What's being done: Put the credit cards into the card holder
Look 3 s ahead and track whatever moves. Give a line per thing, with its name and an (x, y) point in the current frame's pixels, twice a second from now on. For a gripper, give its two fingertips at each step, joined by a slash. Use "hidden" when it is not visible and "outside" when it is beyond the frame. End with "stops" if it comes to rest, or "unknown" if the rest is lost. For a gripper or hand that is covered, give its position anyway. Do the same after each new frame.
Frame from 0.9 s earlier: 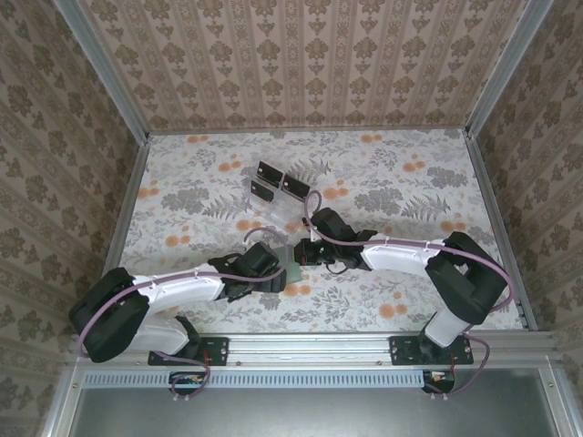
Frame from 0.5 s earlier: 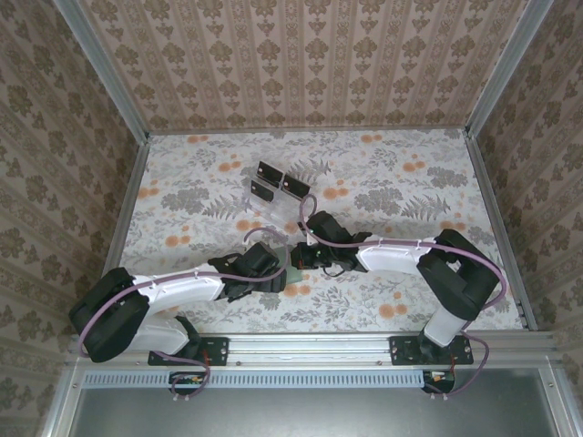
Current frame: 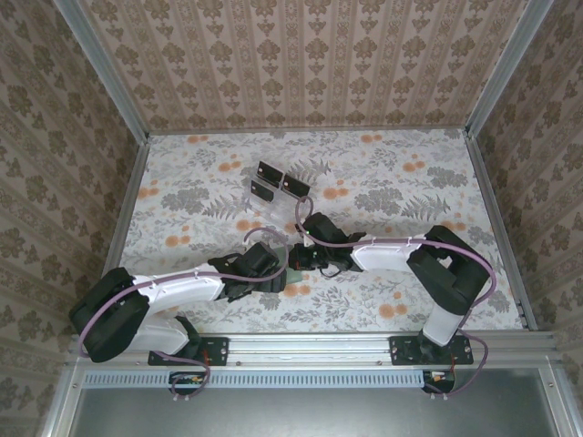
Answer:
robot's left gripper: (247, 274)/(278, 277) (247, 274)/(278, 277) (247, 274)/(278, 277) (237, 266)/(268, 264) (230, 267)/(261, 263) (201, 231)/(234, 223) (162, 220)/(196, 215)
robot's right gripper: (289, 262)/(289, 262) (287, 264)/(288, 264) (286, 264)/(286, 264) (287, 265)/(287, 265) (279, 263)/(290, 263) (282, 214)/(311, 214) (393, 200)/(428, 208)

